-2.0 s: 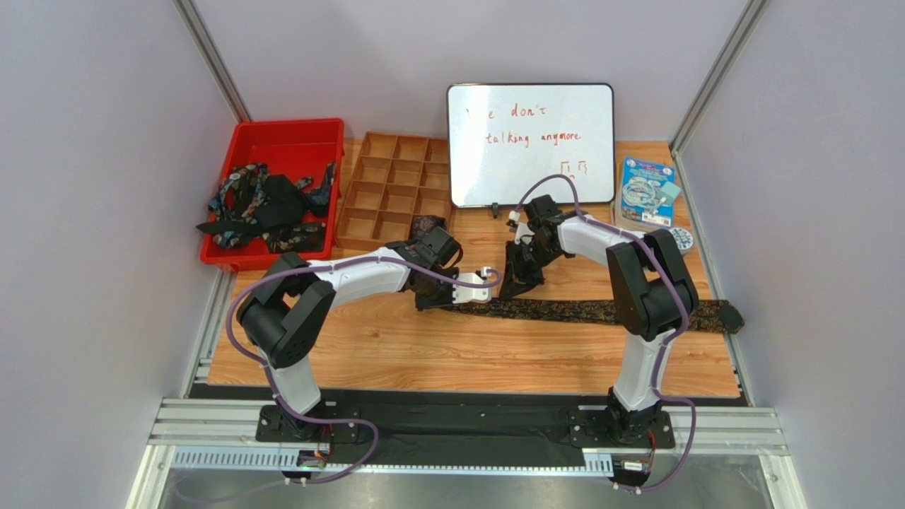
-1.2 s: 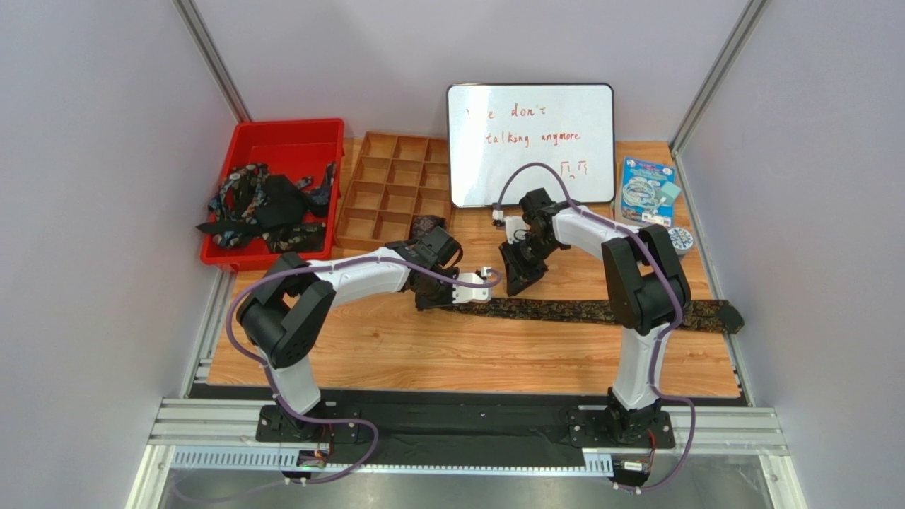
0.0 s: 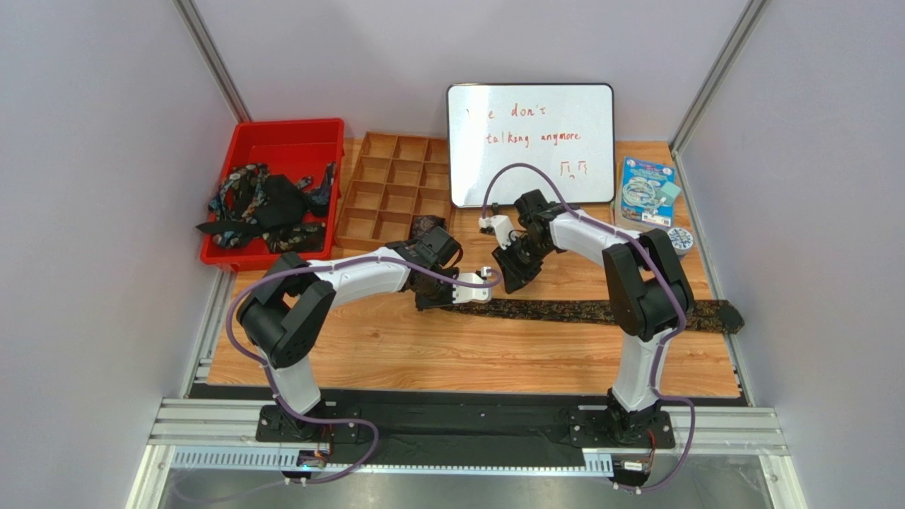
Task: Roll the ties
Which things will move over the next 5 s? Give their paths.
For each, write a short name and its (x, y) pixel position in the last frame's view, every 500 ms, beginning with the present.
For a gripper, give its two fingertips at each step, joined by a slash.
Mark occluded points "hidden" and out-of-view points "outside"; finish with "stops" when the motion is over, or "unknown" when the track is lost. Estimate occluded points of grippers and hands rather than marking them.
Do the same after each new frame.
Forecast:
robot's right gripper: (508, 293)/(511, 290) (505, 301)/(512, 290) (506, 280)/(516, 275) (469, 289)/(476, 295) (451, 295)/(458, 301) (445, 295)/(450, 301) (452, 307)/(452, 307) stops

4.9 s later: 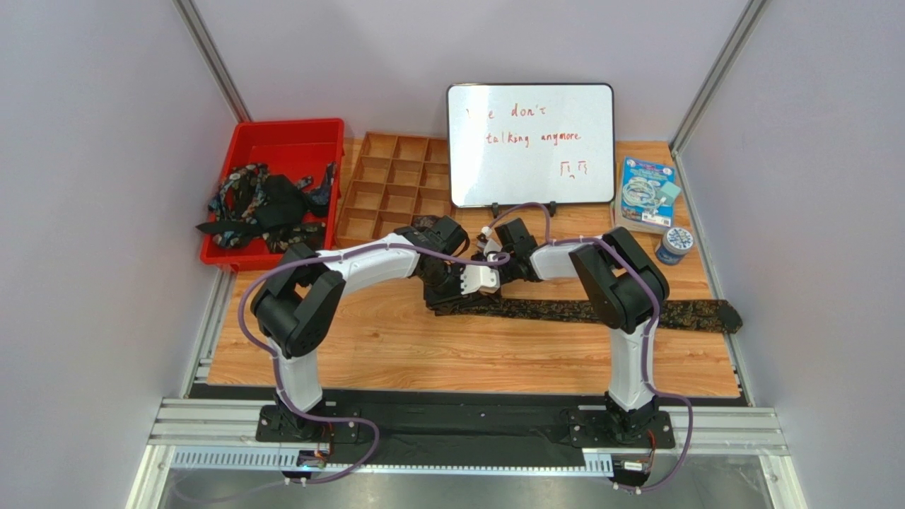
robot's left gripper: (447, 304)/(447, 313) (447, 303)/(447, 312) (446, 303)/(446, 312) (446, 303)/(445, 313) (434, 289)/(434, 312) (443, 288)/(442, 312) (443, 296)/(442, 306) (463, 290)/(462, 304) (465, 298)/(464, 307) stops
robot's right gripper: (453, 304)/(455, 305) (461, 291)/(466, 295) (453, 299)/(458, 303) (454, 303)/(454, 303) (469, 304)/(469, 304) (469, 303)/(469, 303) (469, 303)/(469, 303) (469, 303)/(469, 303) (468, 301)/(469, 302) (478, 290)/(482, 293) (473, 292)/(481, 299)

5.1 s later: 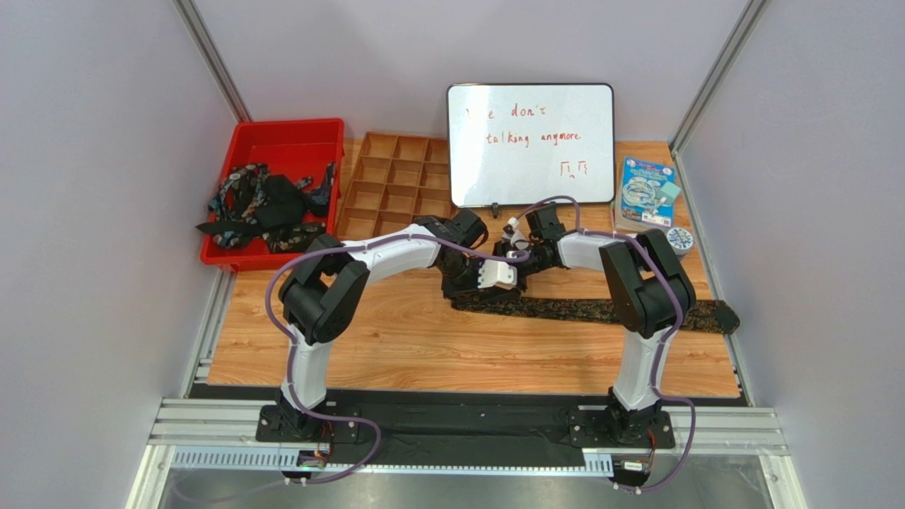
robot's left gripper: (466, 299)/(465, 304) (467, 298)/(466, 309) (469, 289)/(465, 313) (474, 279)/(468, 312) (473, 291)/(466, 317) (472, 299)/(469, 308) (473, 297)/(467, 313) (463, 286)/(458, 311) (478, 282)/(472, 312) (479, 300)/(476, 313) (478, 304)/(476, 310)

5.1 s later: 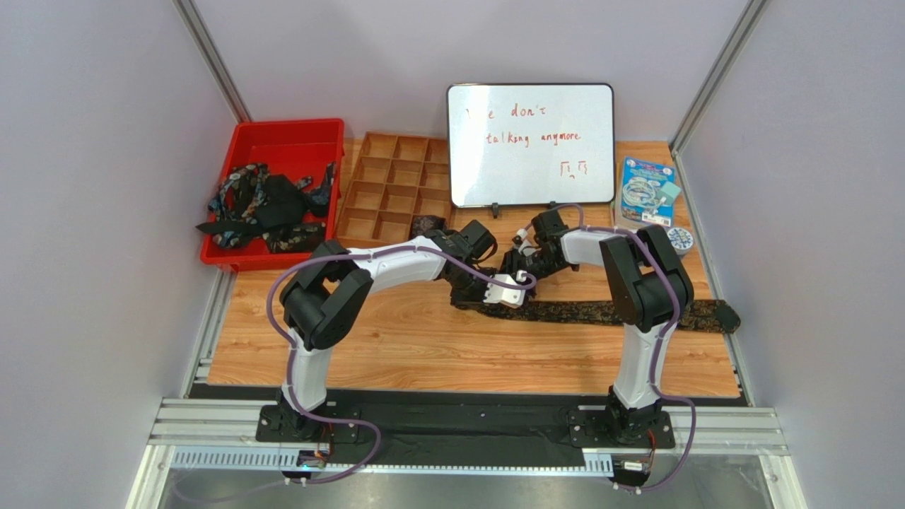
robot's left gripper: (478, 305)/(476, 310) (478, 303)/(475, 312) (461, 286)/(457, 310) (466, 294)/(463, 310) (487, 295)/(485, 307) (490, 303)/(489, 313) (490, 307)/(490, 315) (491, 307)/(490, 315) (489, 304)/(488, 320) (479, 300)/(477, 323) (482, 302)/(483, 315)
robot's right gripper: (484, 300)/(489, 305) (487, 302)/(487, 302) (493, 308)/(493, 308) (493, 307)/(493, 307) (493, 307)/(493, 307) (492, 306)/(492, 306) (498, 300)/(503, 304) (495, 301)/(502, 307) (499, 307)/(499, 307) (505, 309)/(505, 309) (496, 308)/(496, 308)

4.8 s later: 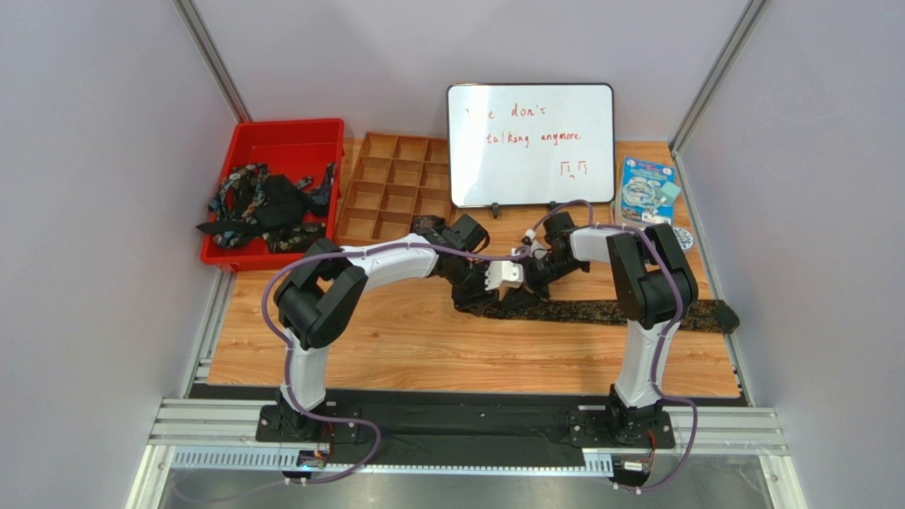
robot's right gripper: (502, 309)/(502, 309) (488, 307)/(488, 307) (490, 306)/(492, 307) (496, 296)/(504, 304) (495, 304)/(497, 306) (501, 310)/(501, 310) (503, 309)/(503, 309) (500, 307)/(500, 307) (490, 307)/(491, 307) (495, 306)/(501, 311) (481, 304)/(487, 309)

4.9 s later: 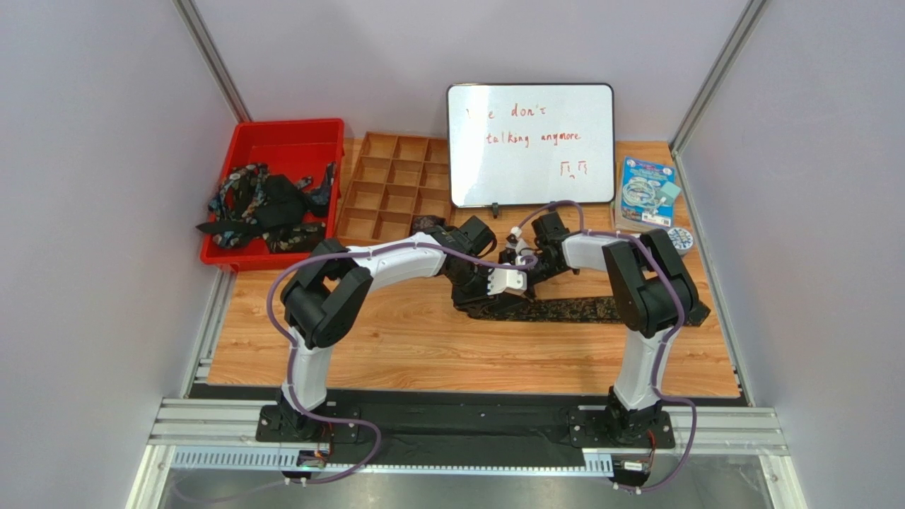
robot's left gripper: (478, 305)/(477, 315) (476, 301)/(475, 318) (478, 285)/(479, 312) (490, 290)/(492, 312) (489, 307)/(489, 312) (487, 309)/(487, 315) (485, 310)/(485, 316) (475, 299)/(478, 325) (487, 294)/(491, 321) (489, 309)/(489, 316) (490, 312)/(490, 319)
robot's right gripper: (482, 303)/(491, 311) (486, 306)/(486, 306) (496, 306)/(496, 306) (499, 306)/(499, 306) (496, 298)/(506, 309) (498, 305)/(506, 313) (494, 308)/(496, 309) (498, 313)/(498, 313) (497, 310)/(497, 311) (497, 309)/(499, 310) (497, 300)/(505, 307)

